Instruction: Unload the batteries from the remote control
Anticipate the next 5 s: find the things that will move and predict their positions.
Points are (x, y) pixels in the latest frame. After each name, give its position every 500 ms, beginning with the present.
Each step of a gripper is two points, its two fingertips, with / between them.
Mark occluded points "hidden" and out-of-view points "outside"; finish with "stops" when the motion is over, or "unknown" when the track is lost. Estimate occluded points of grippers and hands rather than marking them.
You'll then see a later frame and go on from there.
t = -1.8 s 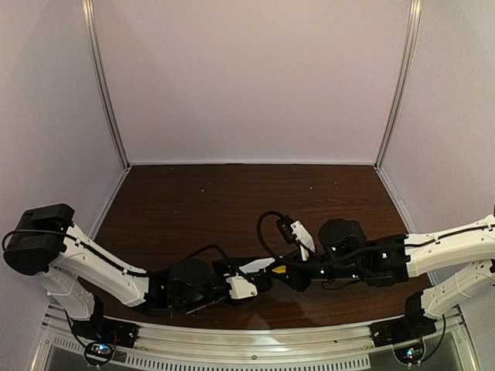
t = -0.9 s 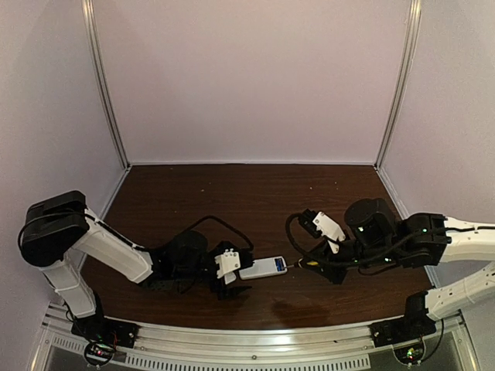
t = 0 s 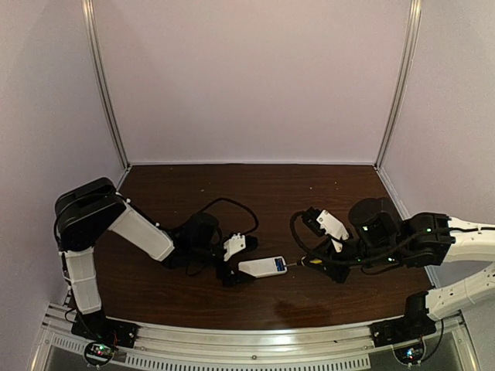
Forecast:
white remote control: (262, 267) (262, 267) (255, 269) (248, 271) (248, 263) (250, 258) (251, 257) (250, 256) (249, 255) (248, 254) (246, 253)
yellow-handled screwdriver: (309, 262) (309, 262) (307, 258) (301, 245) (293, 250) (286, 248) (285, 248) (283, 249) (281, 250) (281, 247) (281, 243)
blue-purple battery: (281, 264) (281, 264) (274, 268) (266, 268) (266, 259) (268, 254) (268, 254) (268, 252) (267, 251) (266, 249) (264, 248)
blue battery: (278, 265) (278, 265) (271, 268) (263, 269) (262, 260) (264, 254) (265, 254) (264, 253) (263, 251) stops
robot's left gripper: (251, 252)/(254, 279) (258, 256)/(259, 278) (255, 261)/(255, 277) (242, 265)/(245, 284) (242, 255)/(246, 274) (244, 249)/(249, 267) stops
robot's right gripper: (305, 261)/(307, 257) (304, 261)/(307, 257) (305, 259)/(307, 256) (296, 240)/(299, 236) (287, 251)/(291, 249) (280, 247)/(284, 245) (281, 245)/(285, 243) (280, 246)/(284, 244) (279, 246)/(283, 245) (277, 246)/(281, 244) (277, 242)/(281, 241)

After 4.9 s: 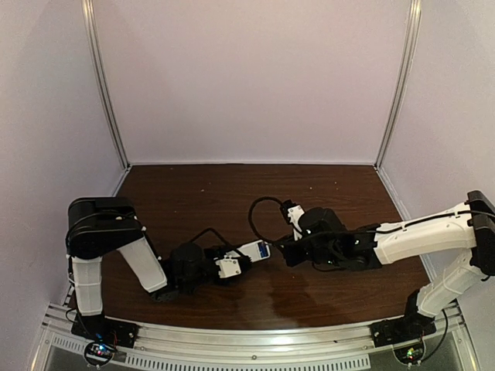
yellow-handled screwdriver: (282, 243) (278, 240) (276, 237) (276, 237) (277, 243) (277, 248) (277, 249) (280, 252) stops
blue-purple battery: (265, 249) (261, 246) (258, 244) (257, 247) (256, 263) (254, 285) (240, 305) (228, 314) (222, 319) stops
robot's right gripper: (277, 243)/(281, 242) (278, 240)/(281, 239) (269, 239)/(272, 238) (270, 238)/(272, 237) (272, 243)/(274, 241) (271, 249)/(273, 248) (271, 250)/(274, 248) (273, 253)/(277, 251) (275, 254)/(278, 253) stops

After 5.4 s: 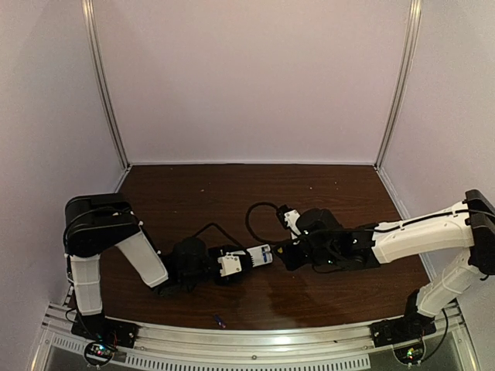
yellow-handled screwdriver: (281, 250) (279, 251) (279, 251) (278, 252) (274, 250) (268, 248) (260, 249) (267, 247) (273, 244) (268, 244) (267, 249)
robot's right gripper: (275, 250)/(278, 248) (274, 250)/(277, 249) (274, 249)/(278, 247) (271, 254)/(275, 252) (268, 252)/(272, 251) (263, 250)/(267, 248) (259, 250)/(264, 248) (264, 250)/(268, 248) (267, 248)/(271, 247) (264, 249)/(268, 247) (268, 253)/(272, 251)

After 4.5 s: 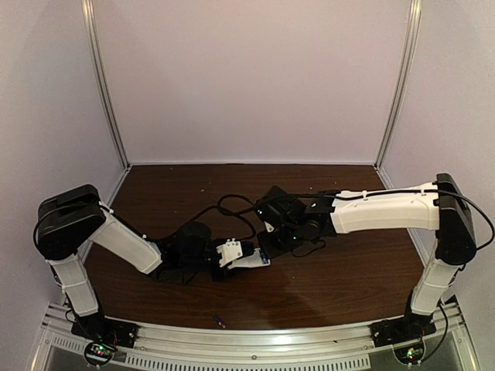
white remote control: (247, 258) (251, 259) (254, 259) (256, 258) (257, 257) (258, 258) (258, 259) (258, 260) stops
yellow-handled screwdriver: (268, 244) (267, 249) (273, 249) (290, 244) (301, 240) (299, 243) (297, 245) (296, 250) (296, 258) stops
blue battery: (263, 257) hidden hidden hidden (274, 257) (275, 258) (275, 259) (275, 260) stops
robot's left gripper: (245, 251)/(248, 269) (250, 252)/(253, 270) (252, 251)/(255, 269) (254, 249)/(257, 267) (255, 250)/(258, 268) (256, 251)/(258, 269) (256, 251)/(258, 270) (256, 252)/(258, 270) (255, 257)/(257, 275) stops
robot's right gripper: (264, 249)/(268, 247) (268, 253)/(272, 251) (269, 253)/(273, 251) (280, 245)/(285, 243) (295, 240)/(299, 238) (295, 247)/(298, 245) (291, 246)/(294, 244) (290, 250)/(293, 248) (291, 260)/(294, 258) (285, 259)/(288, 258) (294, 259)/(297, 259)

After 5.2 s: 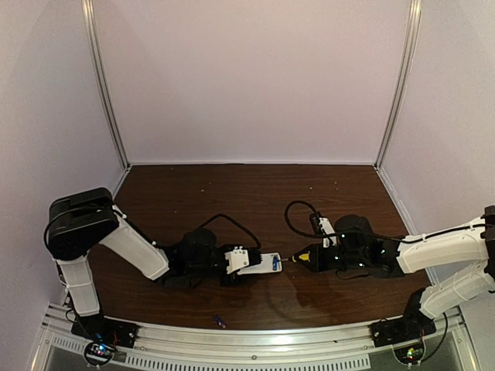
white remote control: (258, 264) (259, 265) (258, 265) (258, 264) (255, 255) (253, 249) (253, 249) (253, 249) (252, 249) (246, 243) (234, 232)
yellow-handled screwdriver: (299, 257) (298, 257) (297, 258) (296, 258) (293, 263) (291, 260) (290, 247) (289, 246) (292, 248) (300, 246) (310, 241)
blue battery: (275, 263) (275, 265) (275, 264) (275, 263) (271, 255) (269, 250) (269, 249) (271, 249) (276, 249) (281, 251) (284, 251)
robot's left gripper: (255, 256)/(258, 274) (256, 258)/(258, 276) (256, 257)/(259, 275) (255, 255)/(259, 273) (251, 248)/(256, 265) (248, 240)/(254, 257) (248, 240)/(254, 257) (248, 240)/(254, 257) (248, 240)/(254, 258) (247, 241)/(253, 258) (232, 229)/(242, 244)
robot's right gripper: (296, 256)/(299, 256) (294, 256)/(297, 256) (291, 258)/(294, 258) (291, 258)/(294, 258) (287, 262)/(291, 261) (288, 265)/(291, 264) (284, 240)/(288, 240) (283, 245)/(287, 245) (285, 247)/(288, 247) (292, 245)/(296, 245) (302, 241)/(306, 240)

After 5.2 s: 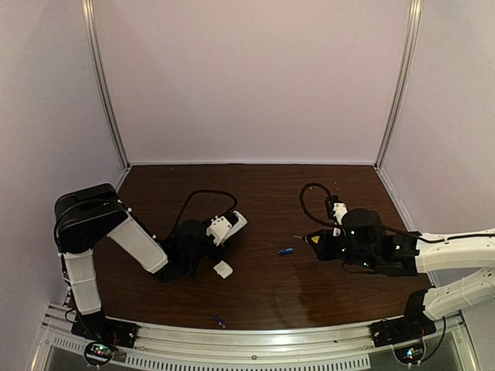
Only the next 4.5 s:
white remote control: (229, 228) (201, 221) (198, 229) (195, 236) (192, 248) (183, 255) stops
yellow-handled screwdriver: (314, 239) (319, 236) (315, 239) (311, 242) (321, 249) (319, 254) (318, 257) (321, 257) (328, 257) (328, 257)
robot's left gripper: (221, 222)/(233, 234) (192, 217)/(207, 223) (186, 227)/(202, 230) (185, 234)/(200, 236) (186, 246)/(202, 249) (175, 251)/(191, 254) (168, 250)/(191, 255) (165, 241)/(192, 248) (137, 203)/(168, 205) (107, 191)/(135, 191)
robot's right gripper: (308, 237)/(312, 237) (313, 233)/(317, 233) (305, 235)/(309, 234) (304, 235)/(308, 235) (317, 241)/(321, 240) (318, 244)/(322, 244) (316, 243)/(324, 242) (313, 239)/(324, 237) (310, 202)/(341, 199) (347, 186)/(378, 187)

